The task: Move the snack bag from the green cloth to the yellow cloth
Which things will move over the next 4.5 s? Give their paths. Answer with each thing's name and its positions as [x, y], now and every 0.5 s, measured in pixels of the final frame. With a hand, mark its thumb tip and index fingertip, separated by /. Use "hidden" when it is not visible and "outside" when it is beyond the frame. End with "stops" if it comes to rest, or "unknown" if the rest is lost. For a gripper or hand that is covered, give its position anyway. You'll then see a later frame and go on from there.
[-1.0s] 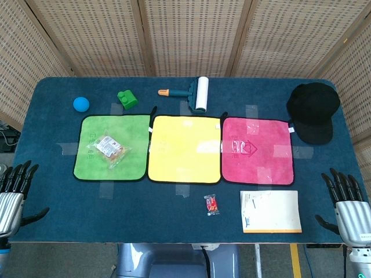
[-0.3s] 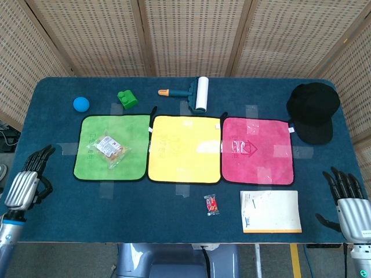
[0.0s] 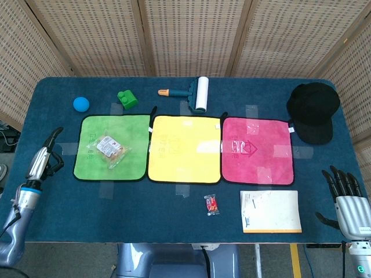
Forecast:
clear snack bag with white label: [110, 149] [110, 149] [117, 151] [132, 155] [147, 156] [159, 156] [169, 155] [173, 154] stops
left robot hand: [52, 152]/[63, 128] [81, 145]/[90, 125] [99, 149]/[108, 129] [121, 149]/[131, 130] [140, 149]/[150, 129] [154, 147]/[164, 127] [165, 145]/[174, 126] [167, 141]/[176, 122] [157, 131]/[158, 107] [108, 147]/[102, 107]
right robot hand: [316, 213]/[322, 170] [317, 211]/[324, 169] [318, 211]/[326, 169] [320, 210]/[328, 169] [323, 209]/[333, 168] [326, 209]/[337, 167] [329, 208]/[342, 166] [330, 207]/[343, 166] [326, 209]/[338, 167] [322, 210]/[333, 168]

